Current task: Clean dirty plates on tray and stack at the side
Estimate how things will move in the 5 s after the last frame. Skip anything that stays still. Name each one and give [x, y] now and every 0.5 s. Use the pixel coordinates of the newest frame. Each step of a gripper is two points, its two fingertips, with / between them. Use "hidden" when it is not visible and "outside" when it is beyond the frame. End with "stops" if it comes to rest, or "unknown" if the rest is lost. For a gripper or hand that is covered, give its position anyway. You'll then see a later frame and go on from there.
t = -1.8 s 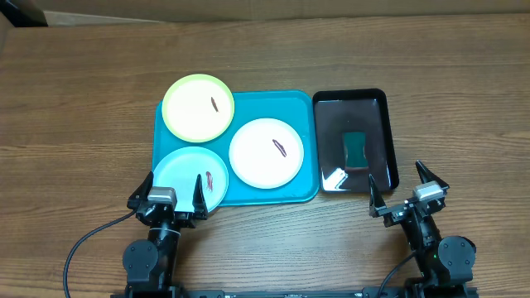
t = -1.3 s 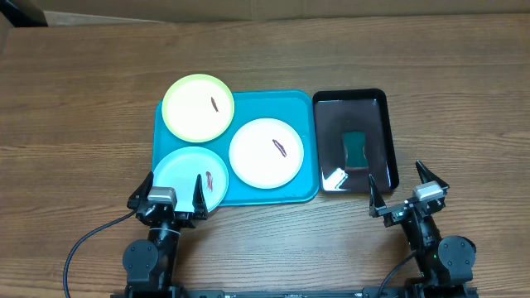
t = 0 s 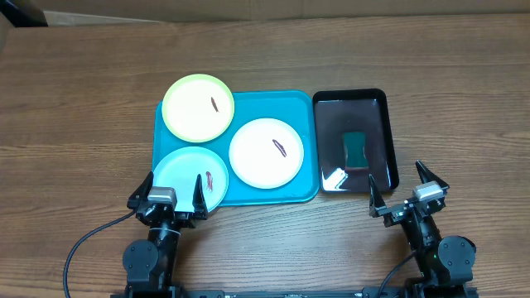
robot's left gripper: [153, 173]/[197, 176] [153, 173]/[197, 176] [157, 173]/[201, 176] [171, 168]/[215, 183] [185, 156]/[218, 158] [216, 176]/[216, 176] [219, 178]/[219, 178] [207, 180]/[215, 178] [204, 173]/[214, 170] [218, 172]/[227, 169] [220, 170]/[227, 167]
robot's right gripper: [371, 176]/[416, 163] [371, 176]/[416, 163] [371, 176]/[416, 163] [371, 176]/[416, 163] [371, 176]/[416, 163] [351, 192]/[386, 169] [348, 191]/[377, 176] [363, 144]/[403, 145] [357, 133]/[380, 137] [353, 124]/[379, 124] [347, 135]/[373, 134]

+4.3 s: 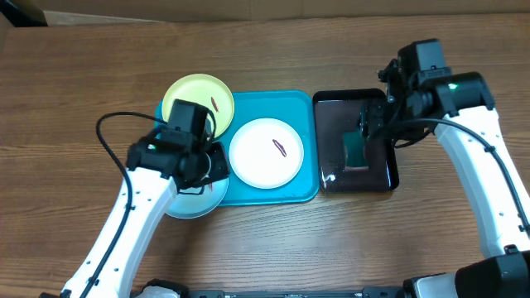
robot's right gripper: [359, 128]/[385, 129] [347, 128]/[372, 127] [347, 144]/[373, 143] [345, 149]/[366, 149] [342, 150]/[368, 150] [341, 146]/[366, 146] [342, 144]/[362, 144] [338, 147]/[367, 147] [345, 157]/[363, 156] [341, 160]/[371, 160] [346, 166]/[370, 165]

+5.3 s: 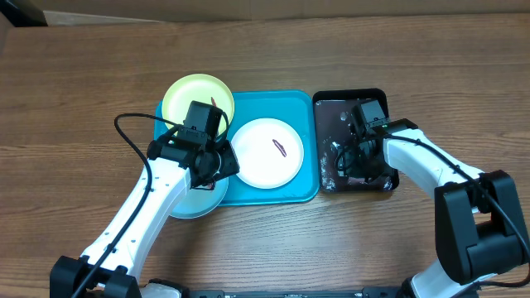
green sponge: [357, 162] [359, 161] [361, 159] [361, 159] [360, 160] [359, 162] [358, 164] [359, 165] [359, 165] [358, 163] [358, 149]
robot's right gripper: [345, 170]/[373, 169] [344, 157]/[368, 156] [345, 145]/[362, 144] [337, 143]/[375, 141] [342, 168]/[379, 166] [348, 177]/[372, 176] [343, 178]/[374, 177] [344, 162]/[367, 161] [349, 166]/[363, 166] [356, 168]/[357, 168] [359, 141]/[359, 141]

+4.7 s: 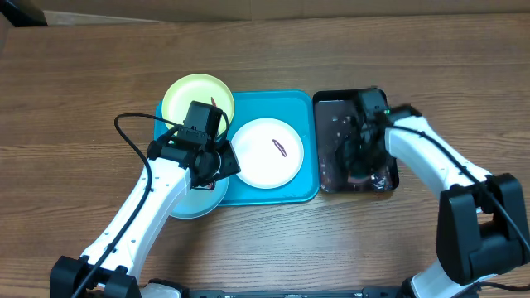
green sponge: [358, 162] [359, 140] stops
robot's left gripper: [218, 171]/[235, 163] [219, 171]/[235, 164] [227, 161]/[239, 156] stops
robot's right gripper: [358, 164]/[358, 164] [359, 141]/[359, 141] stops

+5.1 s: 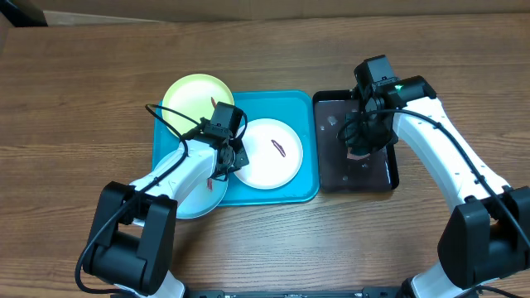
green sponge: [359, 140] [359, 140] [359, 139] [357, 142] [355, 149] [343, 143] [311, 136] [289, 135] [283, 146] [284, 150] [270, 155]
robot's right gripper: [359, 141]/[359, 141] [358, 140]/[359, 140] [358, 139]/[358, 139] [353, 139]/[353, 139] [359, 147]/[360, 147] [357, 144]/[357, 144] [310, 117]/[310, 117] [287, 135]/[288, 135] [293, 140]/[293, 140] [289, 146]/[289, 146] [268, 160]/[268, 160]

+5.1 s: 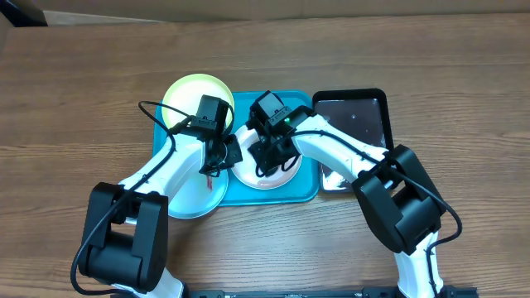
white plate: [266, 154] [267, 153] [267, 153] [268, 152] [268, 152] [268, 152] [268, 152] [272, 137] [277, 117] [282, 98] [312, 107]
green sponge: [267, 156] [295, 151] [323, 146] [351, 141] stops
robot's left gripper: [230, 160]/[230, 160] [231, 160]/[232, 160] [232, 160]/[232, 160] [227, 161]/[237, 158] [227, 161]/[237, 158] [227, 162]/[237, 158] [227, 162]/[237, 159] [233, 162]/[238, 160] [239, 142]/[239, 142] [245, 100]/[245, 100] [295, 101]/[295, 102]
robot's right gripper: [264, 163]/[264, 163] [290, 139]/[290, 139] [349, 137]/[349, 137] [342, 141]/[362, 139] [337, 144]/[363, 143] [339, 157]/[369, 156] [335, 149]/[371, 148] [349, 116]/[387, 119] [393, 109]/[431, 121] [436, 112]/[473, 132] [436, 112]/[473, 131]

